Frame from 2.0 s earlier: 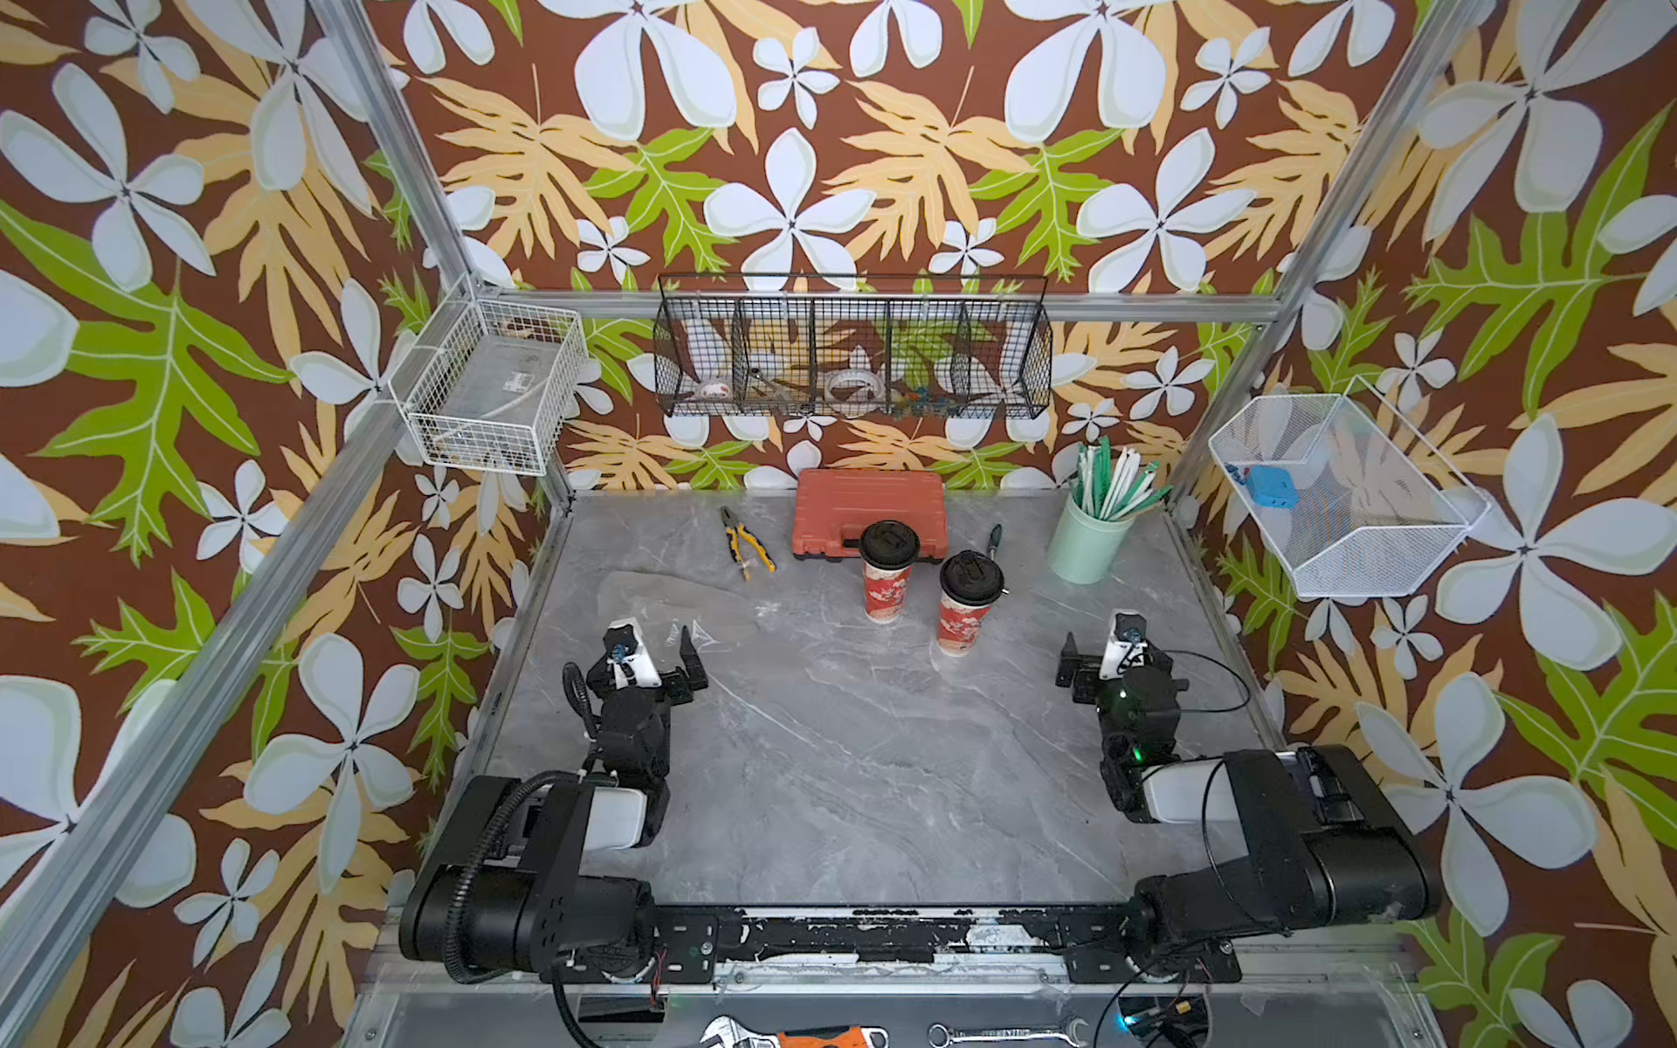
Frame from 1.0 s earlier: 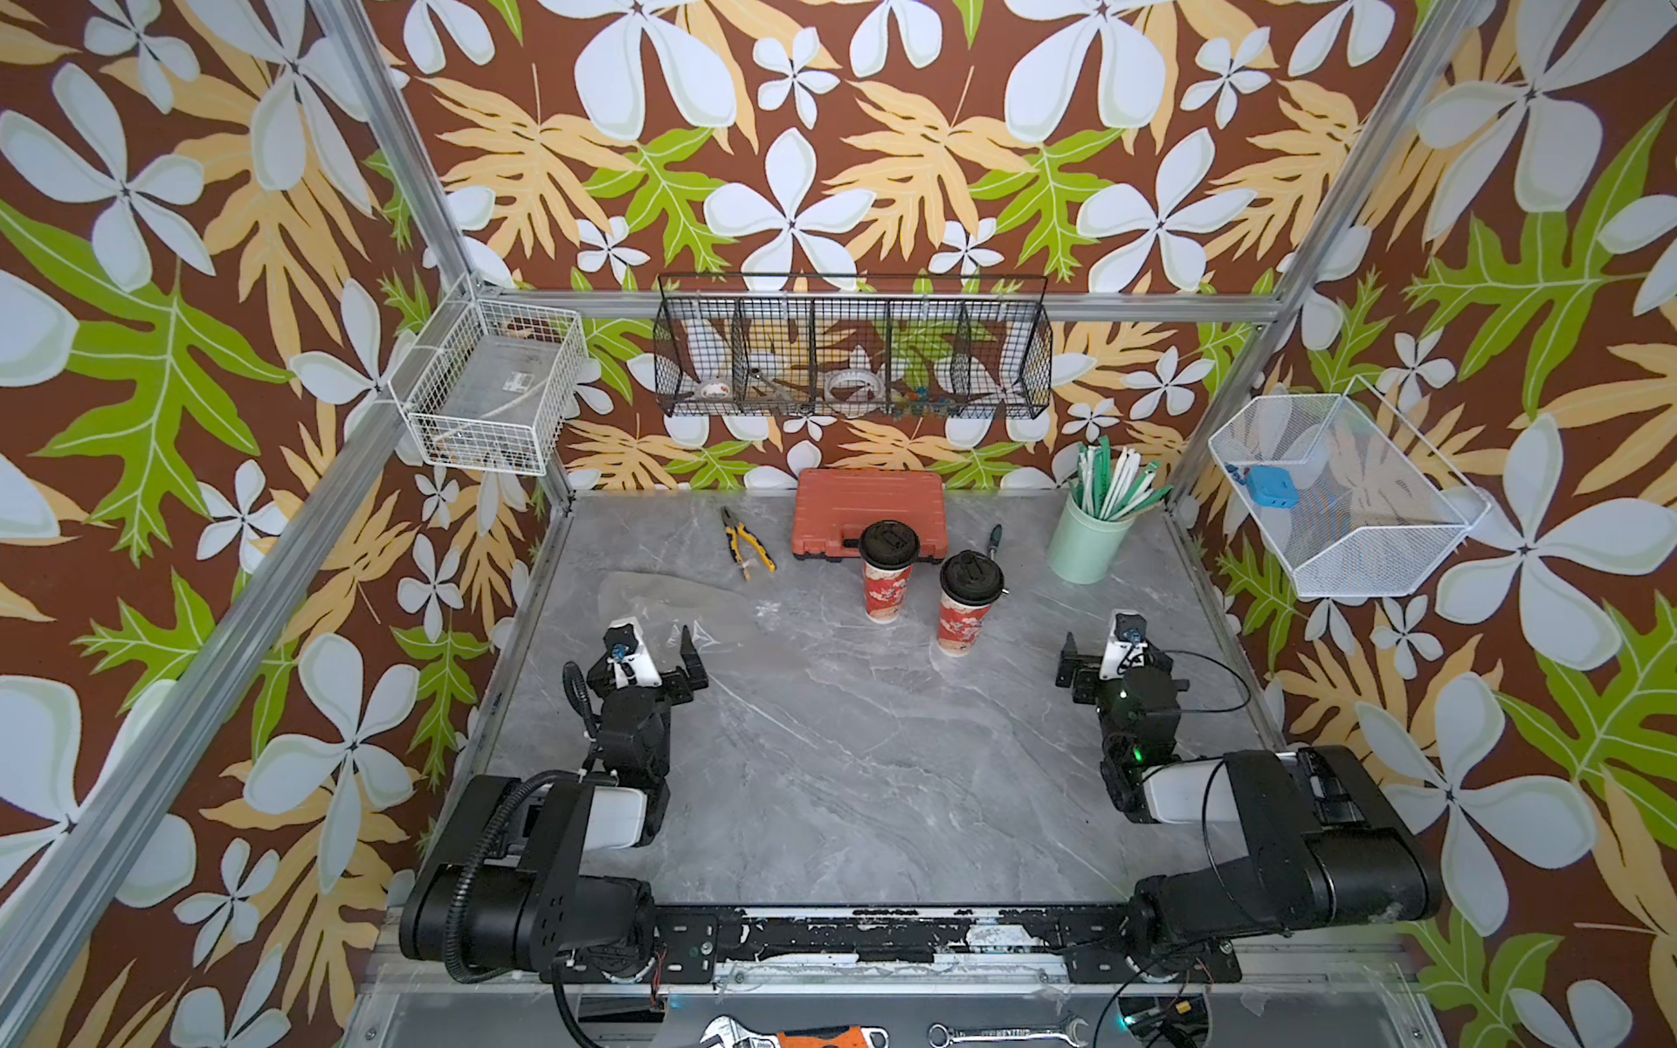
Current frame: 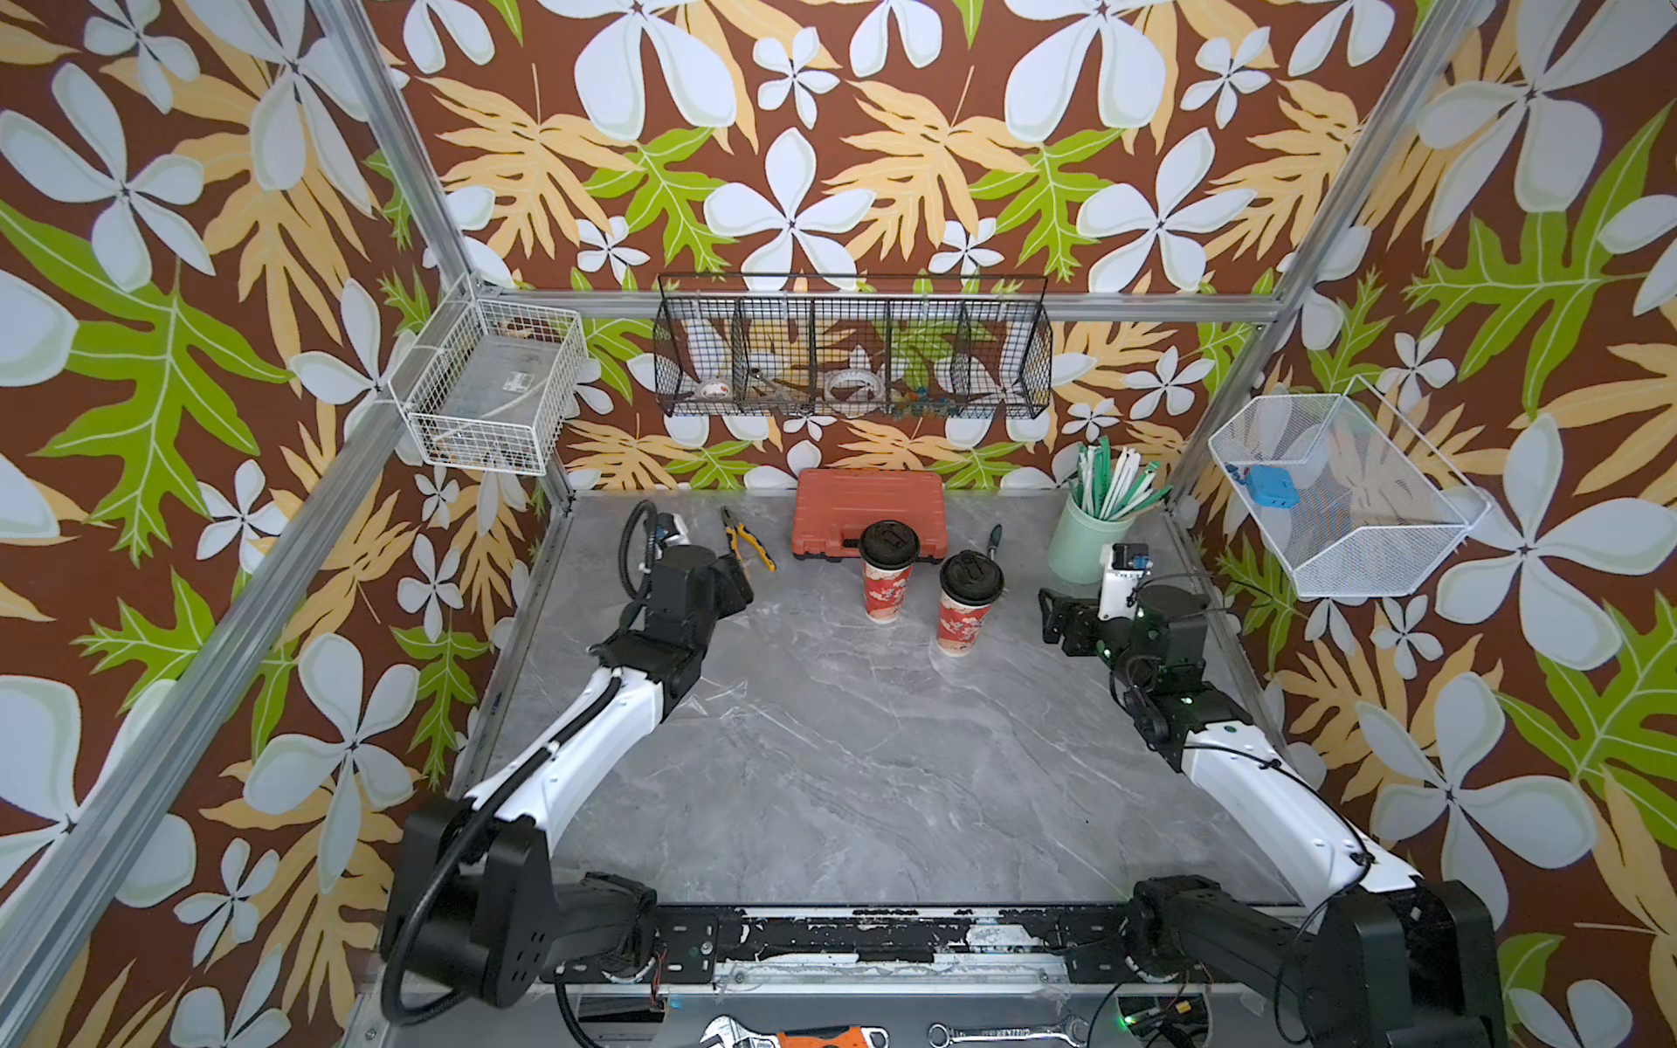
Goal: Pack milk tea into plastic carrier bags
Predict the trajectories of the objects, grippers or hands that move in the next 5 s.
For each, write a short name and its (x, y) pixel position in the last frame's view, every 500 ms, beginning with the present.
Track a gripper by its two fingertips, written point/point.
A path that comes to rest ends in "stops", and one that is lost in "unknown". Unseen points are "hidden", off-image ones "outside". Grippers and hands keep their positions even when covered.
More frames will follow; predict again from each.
clear plastic carrier bag: (781, 671) (781, 671) (781, 671) (781, 690) (781, 709) (778, 733) stops
robot's left gripper: (690, 577)/(733, 560) (765, 570)/(799, 553) (756, 600)/(791, 585) (762, 600)/(762, 600) (780, 641)/(780, 641) (793, 685)/(793, 684) (811, 696)/(812, 696) stops
robot's right gripper: (1043, 593)/(1097, 594) (1034, 611)/(1087, 612) (1031, 616)/(1084, 615) (1033, 616)/(1085, 616) (1010, 637)/(1056, 635) (885, 724)/(915, 707) (805, 727)/(828, 719) stops

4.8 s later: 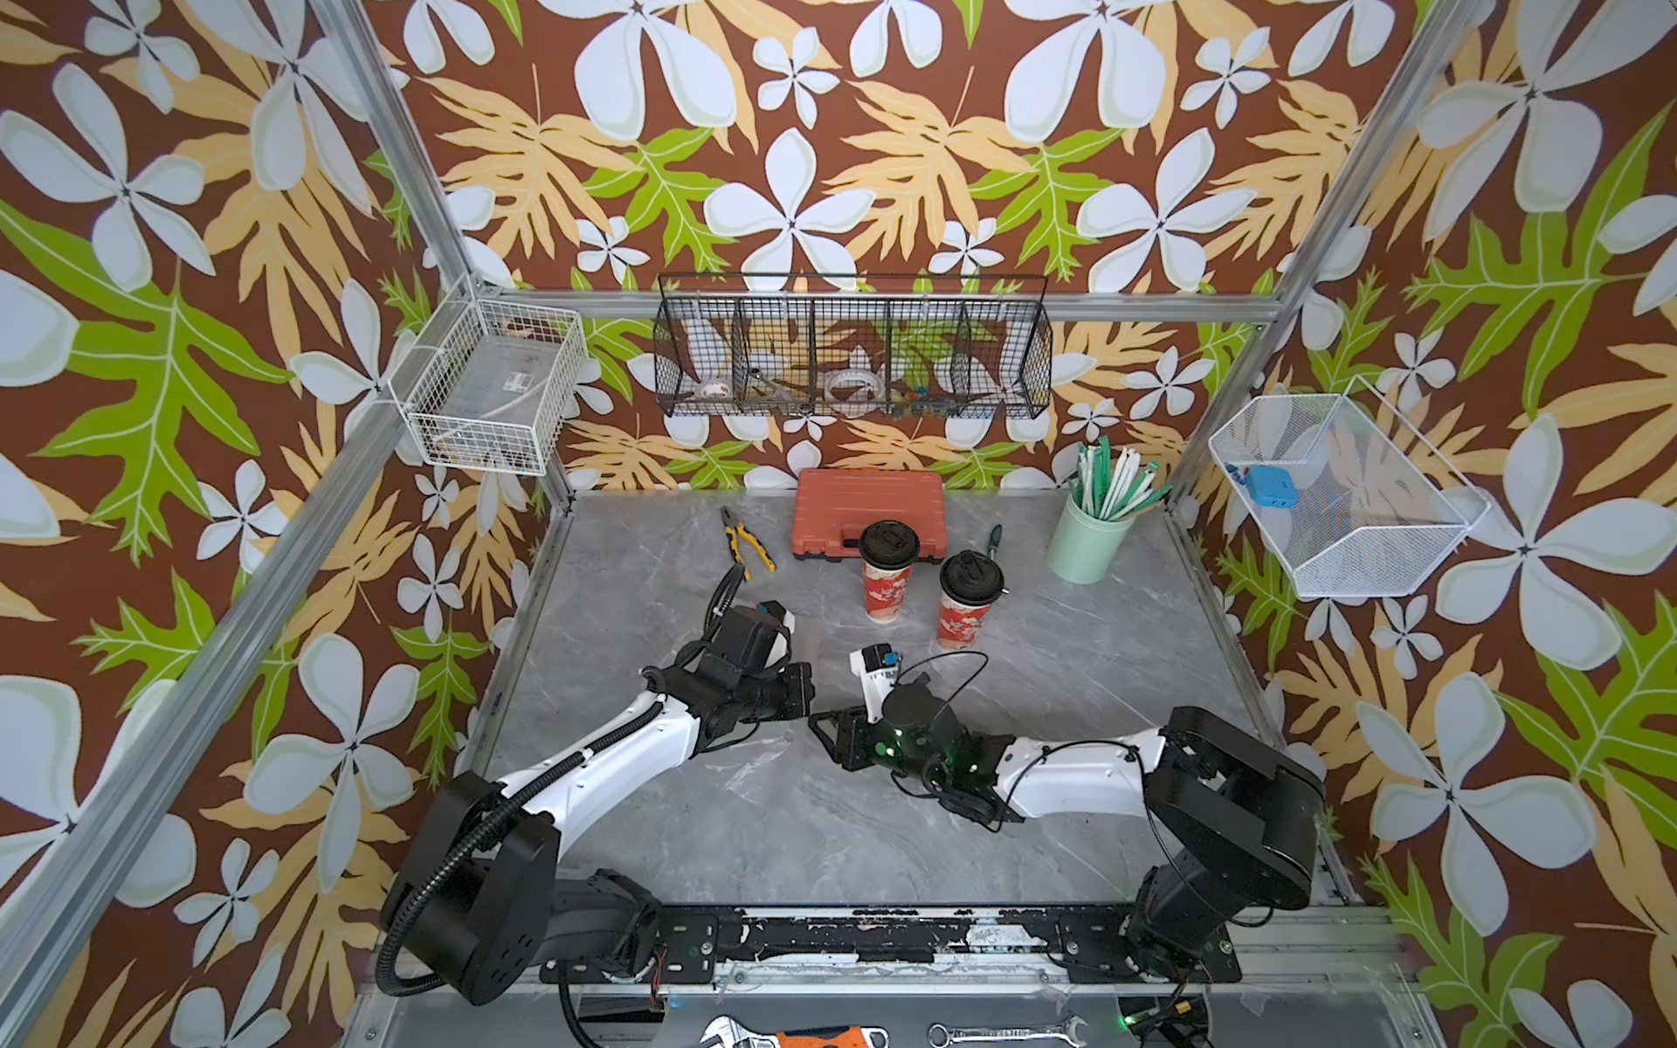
clear plastic carrier bag: (778, 741) (778, 741) (778, 741) (778, 741) (778, 741) (783, 732) (783, 731) (795, 720) (806, 716) (816, 702) (823, 658)
robot's left gripper: (813, 692)/(813, 692) (812, 690)/(812, 690) (812, 690)/(812, 690) (813, 689)/(813, 689) (812, 688)/(812, 688) (791, 677)/(814, 675) (785, 697)/(809, 695) (767, 678)/(767, 678) (759, 673)/(759, 673) (767, 658)/(768, 658) (774, 616)/(775, 616)
robot's right gripper: (810, 720)/(829, 716) (804, 719)/(818, 717) (807, 718)/(823, 715) (805, 719)/(816, 718) (798, 713)/(809, 711) (804, 711)/(805, 711) (798, 708)/(800, 708) (810, 696)/(812, 696) (852, 710)/(853, 710) (878, 712)/(880, 712) (864, 635)/(865, 635)

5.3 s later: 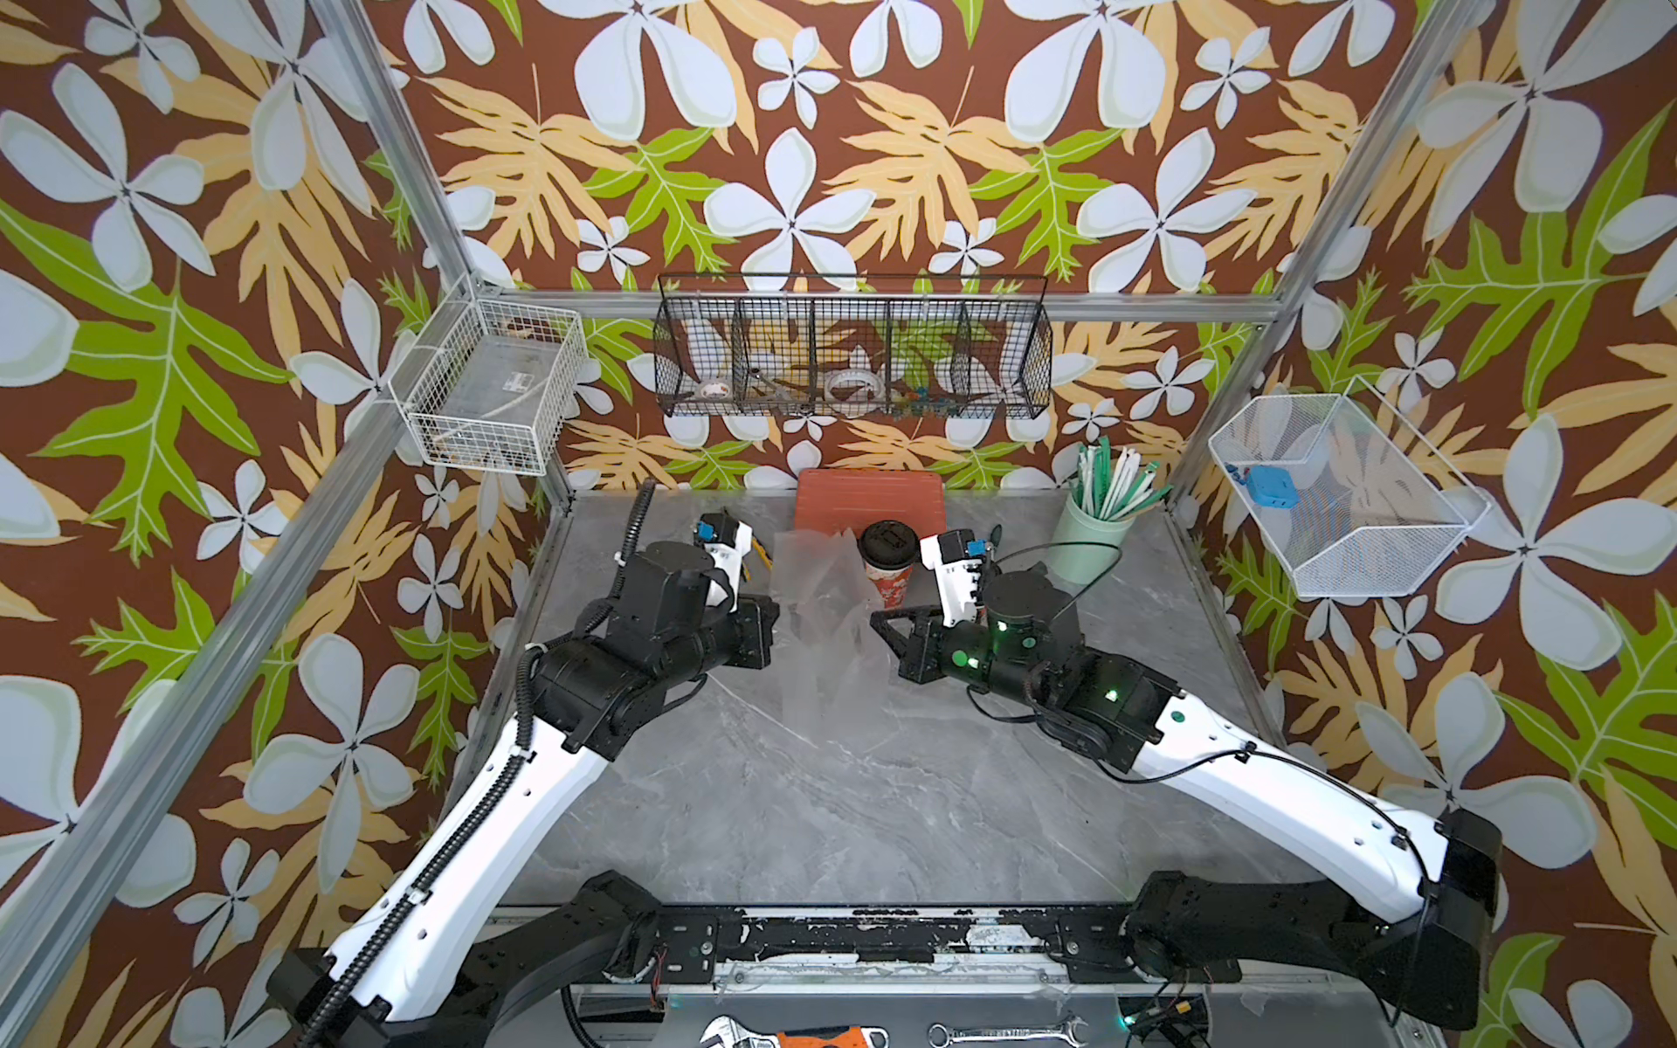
clear plastic carrier bag: (825, 626) (837, 644) (854, 642) (869, 644) (864, 652) (851, 659) (843, 670) stops
robot's left gripper: (777, 611)/(777, 611) (781, 640)/(793, 639) (820, 628)/(851, 623) (819, 642)/(856, 636) (860, 652)/(870, 649) (818, 636)/(818, 636) (794, 672)/(794, 672) (804, 655)/(805, 655) (809, 641)/(809, 641) (821, 655)/(821, 655) (825, 647)/(825, 647)
robot's right gripper: (872, 619)/(873, 618) (886, 640)/(888, 640) (885, 644)/(887, 644) (886, 646)/(888, 646) (890, 646)/(892, 646) (911, 644)/(912, 644) (899, 645)/(900, 645) (898, 629)/(921, 628) (925, 591)/(951, 591) (965, 584)/(1016, 583) (961, 564)/(1013, 560)

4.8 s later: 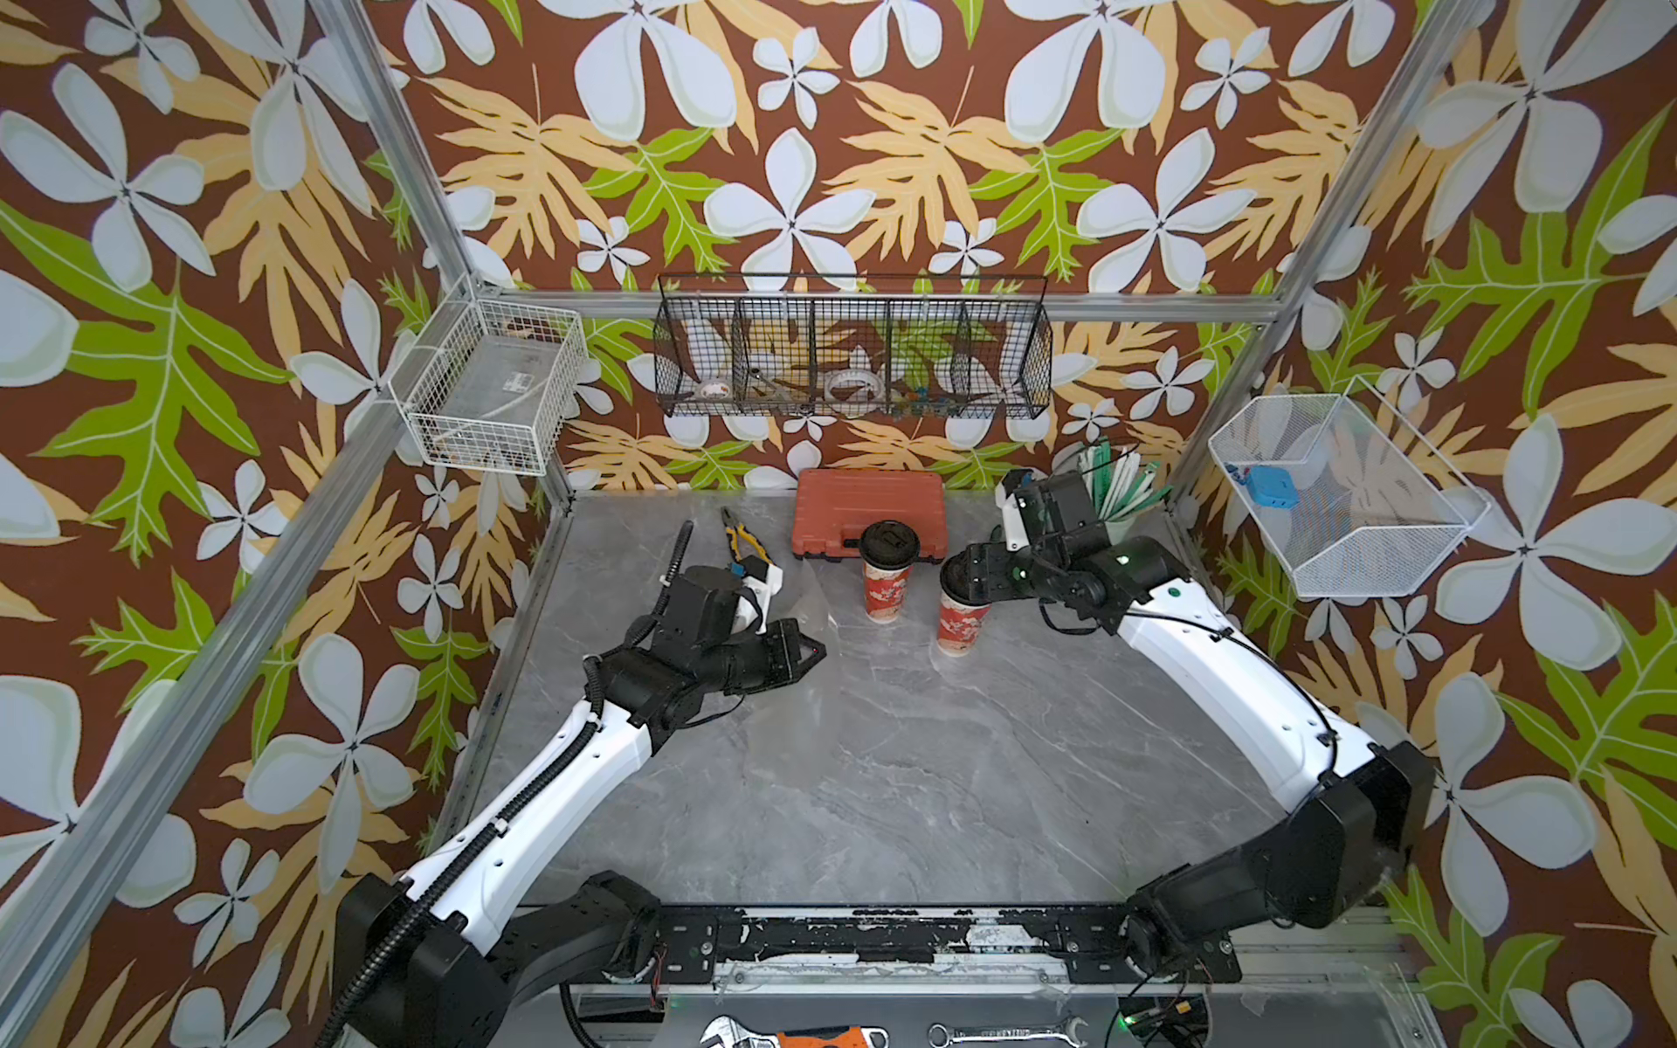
clear plastic carrier bag: (833, 676) (833, 676) (830, 679) (828, 681) (828, 684) (833, 681) (833, 681) (834, 681) (835, 681) (842, 658) (843, 637)
robot's left gripper: (824, 651)/(825, 651) (820, 649)/(820, 649) (819, 650)/(820, 650) (826, 657)/(826, 657) (827, 659)/(827, 658) (830, 658)/(830, 658) (833, 658)/(834, 658) (834, 655)/(834, 655) (836, 648)/(836, 647) (816, 621)/(817, 621) (736, 642)/(737, 642)
robot's right gripper: (963, 569)/(1016, 565) (960, 564)/(1011, 560) (953, 567)/(1006, 561) (944, 570)/(1005, 562) (942, 573)/(994, 566) (953, 576)/(996, 570) (954, 583)/(1003, 575) (956, 559)/(1012, 552) (840, 641)/(880, 638) (865, 638)/(868, 638) (969, 630)/(971, 629)

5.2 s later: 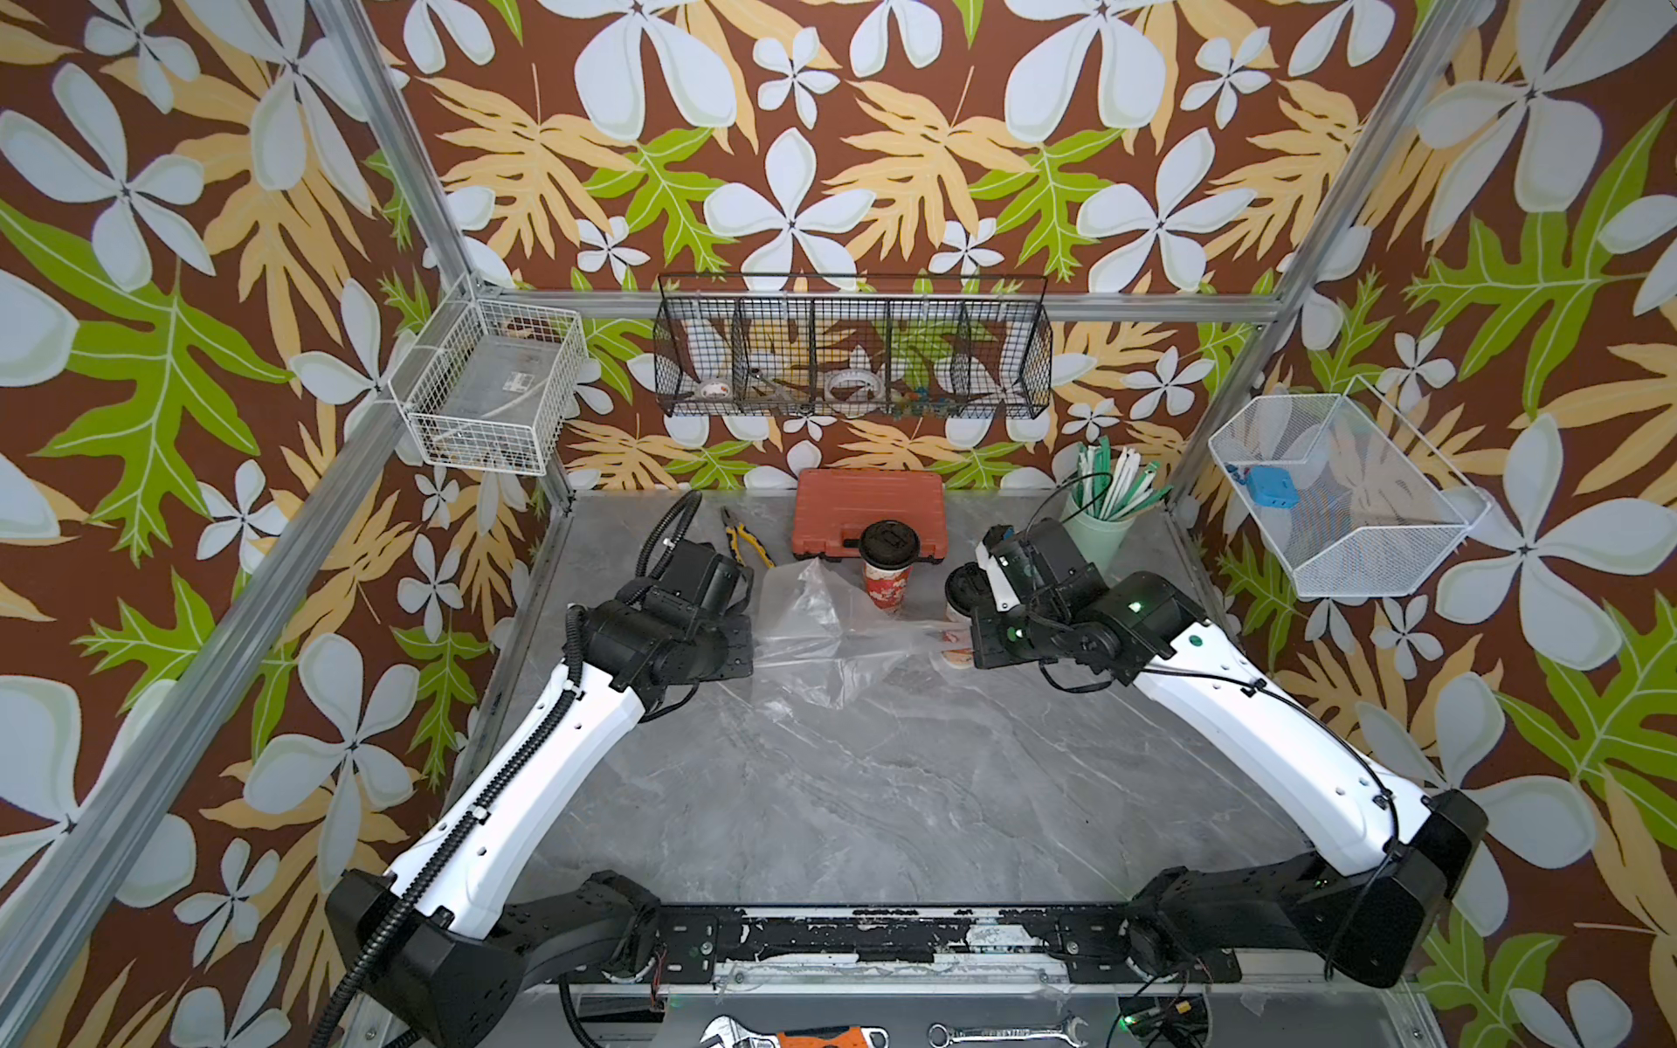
clear plastic carrier bag: (841, 634) (845, 658) (840, 671) (837, 676) (840, 677) (845, 667) (847, 651) stops
robot's left gripper: (727, 651)/(727, 651) (822, 648)/(822, 648) (820, 651)/(820, 651) (821, 648)/(821, 648) (815, 636)/(815, 636) stops
robot's right gripper: (979, 636)/(980, 636) (898, 618)/(899, 618) (881, 622)/(882, 622) (824, 704)/(825, 703) (901, 639)/(902, 639) (934, 569)/(960, 567) (953, 567)/(1015, 559) (947, 580)/(1002, 574) stops

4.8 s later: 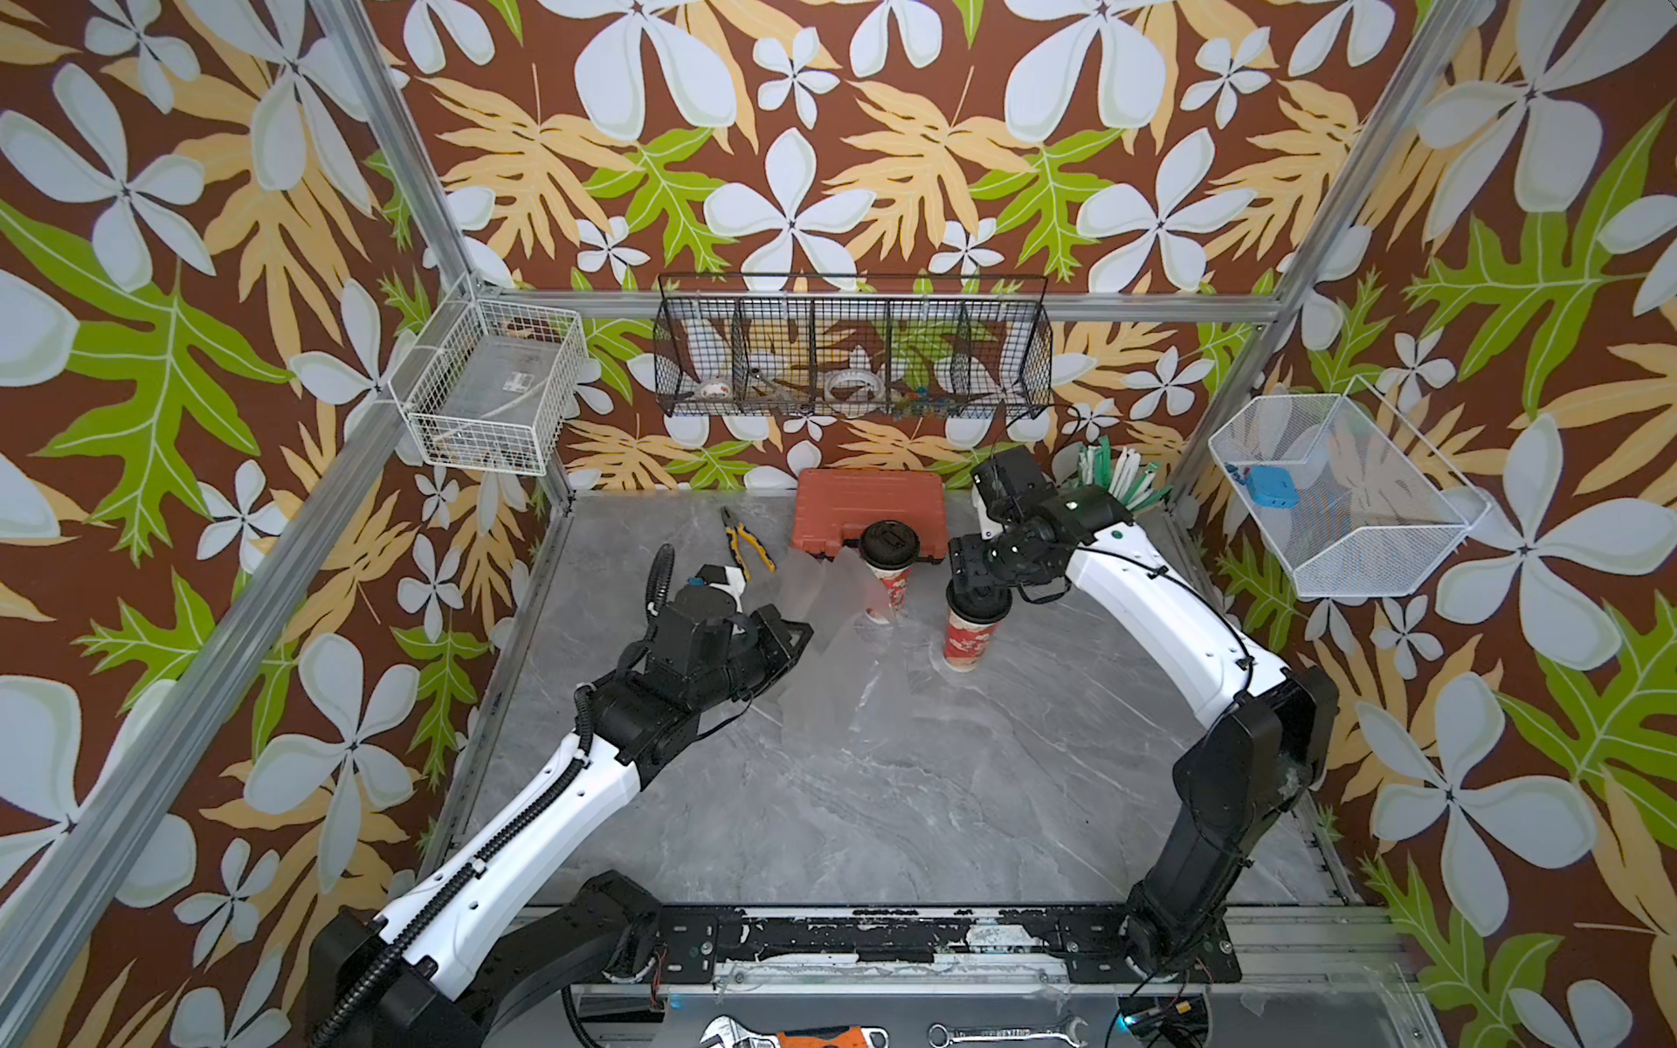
red milk tea cup with black lid: (972, 616) (972, 616) (972, 616) (981, 609) (977, 550) (938, 548) (899, 594) (876, 628) (863, 647) (852, 663) (879, 661)
robot's right gripper: (955, 575)/(1006, 571) (954, 596)/(1005, 589) (955, 597)/(1002, 590) (964, 588)/(1005, 582) (982, 529)/(1025, 527) (961, 518)/(1005, 514) (920, 564)/(964, 557) (888, 607)/(929, 600) (858, 633)/(899, 625) (825, 676)/(867, 665) (862, 643)/(906, 627)

